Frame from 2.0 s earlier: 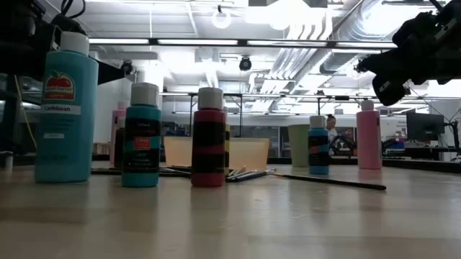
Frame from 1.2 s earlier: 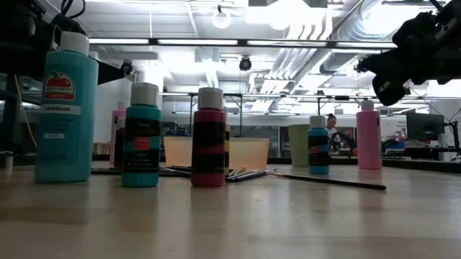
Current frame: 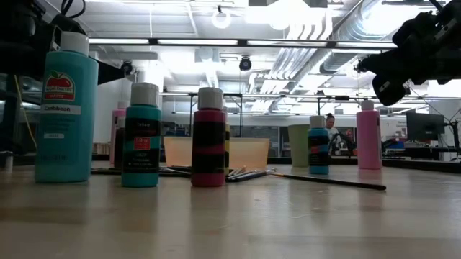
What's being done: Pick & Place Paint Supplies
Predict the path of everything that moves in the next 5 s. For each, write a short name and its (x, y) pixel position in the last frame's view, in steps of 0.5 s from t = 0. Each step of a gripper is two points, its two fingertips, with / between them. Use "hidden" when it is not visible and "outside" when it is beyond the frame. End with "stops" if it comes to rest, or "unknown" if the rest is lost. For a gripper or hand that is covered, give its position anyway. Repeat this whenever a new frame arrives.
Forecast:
robot's right gripper: (362, 66)/(362, 66) (362, 66)/(362, 66) (362, 66)/(362, 66) (363, 66)/(363, 66) (364, 74)/(364, 74) (356, 118)/(356, 118) (356, 131)/(354, 133) (334, 132)/(330, 137) (313, 122)/(313, 129) (310, 120)/(311, 126) (328, 111)/(325, 116)

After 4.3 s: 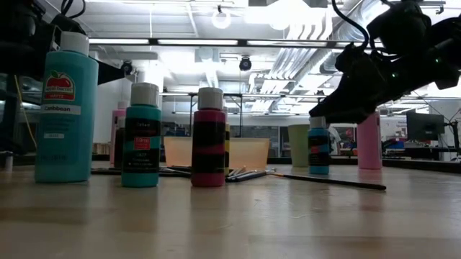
small blue paint bottle: (318, 145) (318, 145) (318, 145) (318, 145) (315, 138) (311, 125) (293, 111) (261, 104) (250, 136) (255, 140) (254, 146)
robot's right gripper: (309, 116)/(309, 123) (317, 112)/(316, 118) (325, 113)/(318, 115) (318, 120)/(313, 121) (313, 126)/(311, 127) (313, 125)/(312, 126) (286, 72)/(286, 75) (256, 88)/(259, 89) (246, 122)/(252, 123) (251, 126)/(257, 127) (249, 134)/(253, 134)

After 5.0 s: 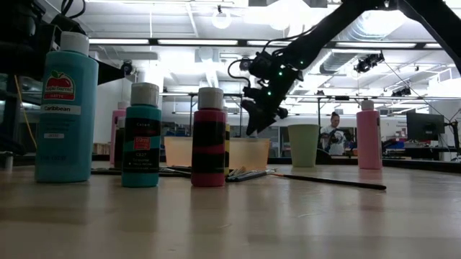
robot's right gripper: (249, 134)/(253, 134) (249, 134)/(254, 134) (249, 134)/(254, 134) (249, 133)/(257, 133) (267, 110)/(278, 113) (321, 90)/(333, 98) (413, 96)/(431, 106) outside outside outside outside

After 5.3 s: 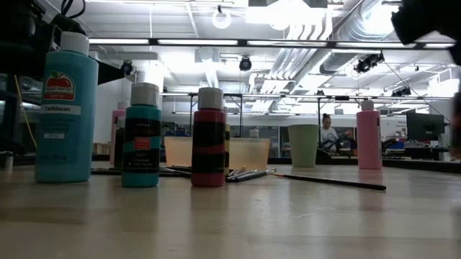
small orange paint bottle: (459, 124) (343, 76) (273, 85) (250, 107) (252, 132) (255, 141) (257, 145) stops
robot's right gripper: outside (345, 53)/(346, 61) (270, 68)/(274, 72) (251, 99)/(255, 100) (253, 121)/(258, 121) (256, 133)/(261, 132) (259, 135)/(264, 135) (260, 135)/(266, 135) (259, 135)/(267, 135) (270, 120)/(278, 121) (289, 71)/(295, 76)

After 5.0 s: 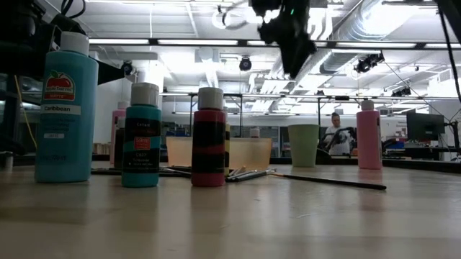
small white paint bottle: hidden hidden hidden hidden hidden hidden hidden (355, 58) (267, 90) (253, 124) (257, 141)
robot's right gripper: (289, 71)/(295, 76) (380, 28)/(377, 39) outside outside outside outside outside (329, 30)/(326, 39) (261, 70)/(265, 74) (252, 111)/(258, 113) (253, 127)/(259, 129)

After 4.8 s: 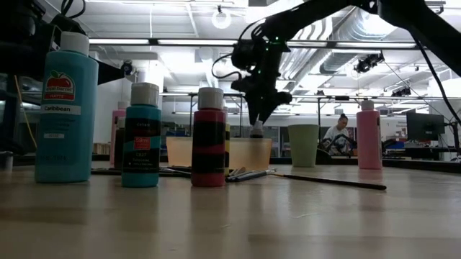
robot's right gripper: (254, 125)/(260, 126) (253, 132)/(260, 132) (254, 133)/(261, 134) (254, 128)/(265, 129) (264, 94)/(277, 98) (286, 64)/(293, 72) (363, 58)/(362, 71) (396, 48)/(374, 70) (402, 39)/(379, 58) (375, 43)/(363, 57) (359, 48)/(353, 58)

